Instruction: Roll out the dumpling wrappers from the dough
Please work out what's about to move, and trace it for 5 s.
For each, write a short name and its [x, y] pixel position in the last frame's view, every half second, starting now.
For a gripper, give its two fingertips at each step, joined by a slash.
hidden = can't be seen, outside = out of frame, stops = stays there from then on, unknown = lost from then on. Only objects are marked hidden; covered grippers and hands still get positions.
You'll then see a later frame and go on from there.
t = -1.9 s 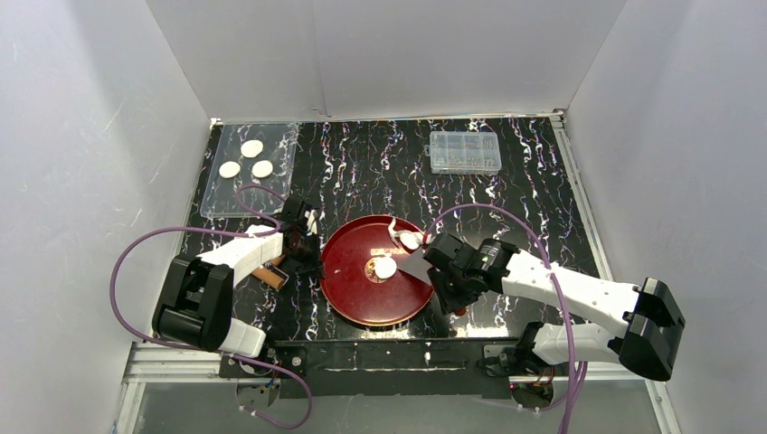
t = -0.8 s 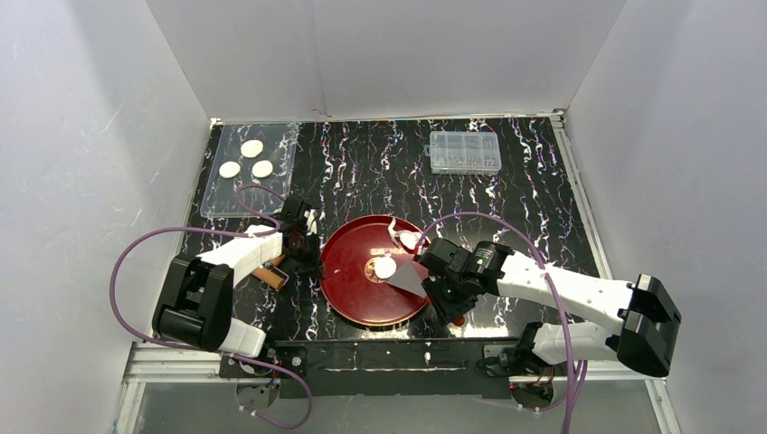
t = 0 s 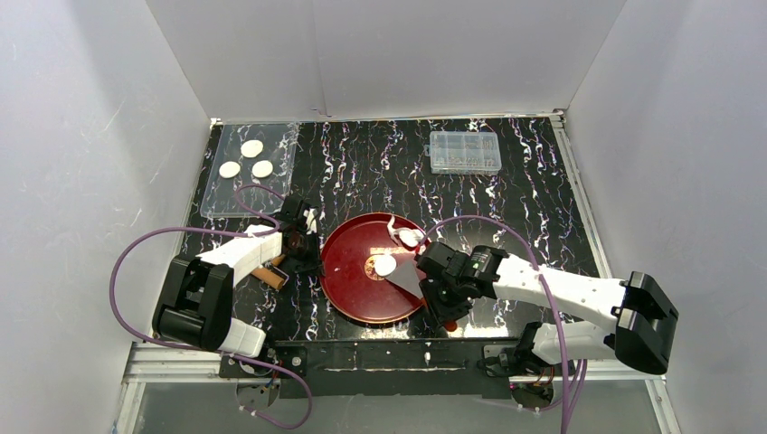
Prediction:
metal spatula with orange handle: [422, 299] [431, 291] [429, 289] [427, 294] [421, 298] [416, 300] [415, 298] [415, 298] [411, 302] [409, 301] [406, 296]
right gripper: [435, 321]/[446, 314] [443, 313]/[454, 306] [440, 313]/[451, 306] [440, 318]/[451, 311] [432, 323]/[444, 316] [425, 325]/[437, 319] [424, 322]/[436, 316] [425, 322]/[437, 316] [424, 325]/[436, 319] [422, 324]/[434, 318] [417, 318]/[429, 312]

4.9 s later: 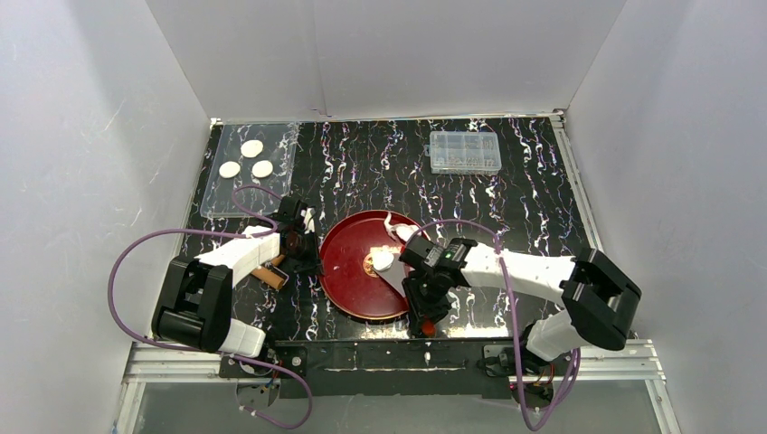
metal spatula with orange handle: [406, 297] [402, 290] [399, 283] [398, 281] [392, 268] [390, 255] [395, 239] [378, 215] [361, 190] stops
white dough wrapper 1: [382, 260] [379, 253] [376, 247] [376, 244] [363, 232] [360, 218] [363, 199] [346, 177] [329, 155] [328, 154] [323, 157]
clear plastic tray: [249, 170] [249, 170] [249, 170] [249, 170] [249, 170] [249, 170] [249, 170] [249, 170] [249, 170] [255, 171] [285, 170]
white dough wrapper 2: [252, 149] [252, 149] [252, 149] [252, 149] [252, 149] [252, 149] [252, 149] [252, 149] [252, 149] [249, 148] [278, 147]
white dough wrapper 3: [229, 169] [229, 169] [229, 169] [229, 169] [229, 169] [229, 169] [229, 169] [229, 169] [229, 169] [233, 172] [262, 171]
white dough wrapper 4: [261, 169] [261, 169] [261, 169] [261, 169] [261, 169] [261, 169] [261, 169] [261, 169] [261, 169] [266, 165] [295, 165]
left gripper: [318, 269]/[322, 260] [317, 269]/[322, 260] [316, 269]/[321, 260] [316, 269]/[321, 260] [318, 268]/[322, 260] [323, 262]/[334, 258] [315, 247]/[327, 244] [265, 226]/[275, 223] [216, 205]/[223, 202] [213, 208]/[221, 205] [241, 208]/[249, 205]
right gripper: [418, 320]/[430, 314] [413, 312]/[425, 306] [409, 304]/[421, 298] [408, 303]/[420, 297] [404, 297]/[416, 290] [404, 288]/[416, 281] [407, 274]/[419, 267] [393, 250]/[405, 244] [379, 226]/[391, 220] [378, 224]/[390, 218] [374, 220]/[385, 213]

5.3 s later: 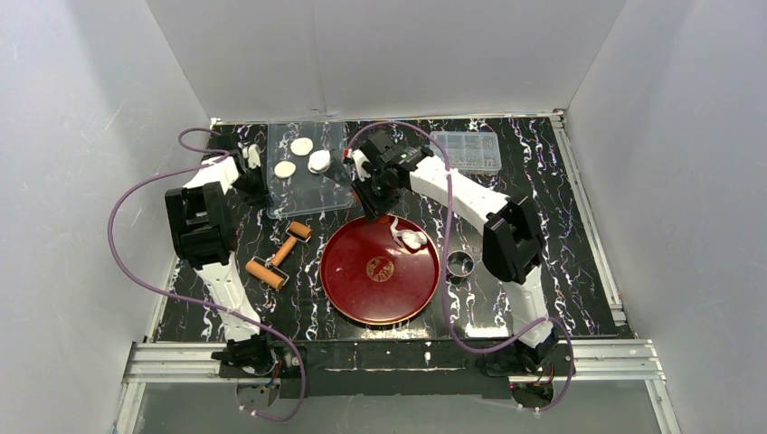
metal spatula with orange handle: [351, 189] [341, 201] [336, 209] [336, 207] [337, 194] [339, 195] [340, 195] [341, 196] [341, 198] stops
white dough wrapper 1: [319, 159] [308, 178] [300, 195] [299, 198] [294, 184] [297, 187] [299, 188] [301, 188] [302, 186] [304, 184] [307, 182]
right gripper: [369, 216]/[380, 209] [361, 220]/[369, 213] [352, 225]/[360, 215] [351, 221]/[358, 211] [357, 205]/[362, 194] [359, 206]/[365, 195] [361, 207]/[367, 196] [362, 209]/[368, 198] [362, 214]/[370, 204] [363, 219]/[372, 210] [363, 223]/[373, 215]

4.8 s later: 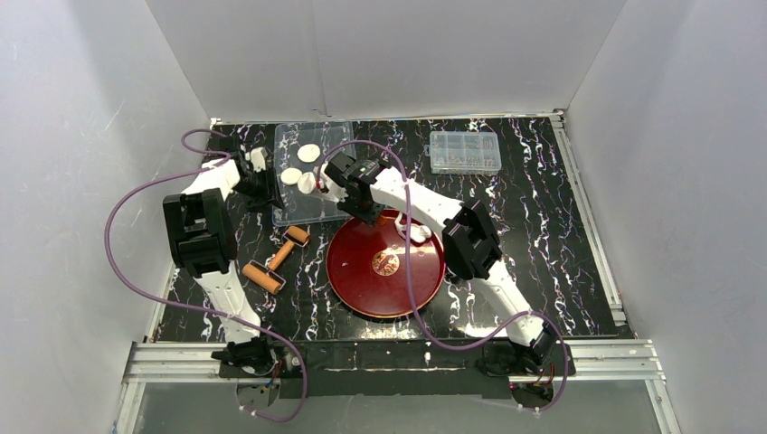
metal spatula with orange handle: [342, 201] [342, 204] [342, 206] [343, 208] [341, 211] [339, 214] [339, 215] [347, 213] [392, 219] [403, 253] [410, 279]
left gripper: [266, 211]/[282, 207] [276, 207]/[292, 204] [287, 203]/[301, 201] [297, 200]/[311, 197] [301, 197]/[314, 194] [304, 194]/[315, 192] [303, 195]/[313, 192] [305, 188]/[317, 187] [278, 181]/[291, 180] [270, 204]/[286, 202] [263, 221]/[282, 217]
right gripper: [363, 222]/[373, 213] [363, 226]/[373, 218] [362, 229]/[373, 222] [362, 233]/[373, 226] [361, 235]/[371, 227] [359, 236]/[370, 228] [358, 237]/[369, 229] [370, 235]/[380, 226] [410, 246]/[421, 239] [422, 278]/[433, 270] [430, 302]/[441, 293]

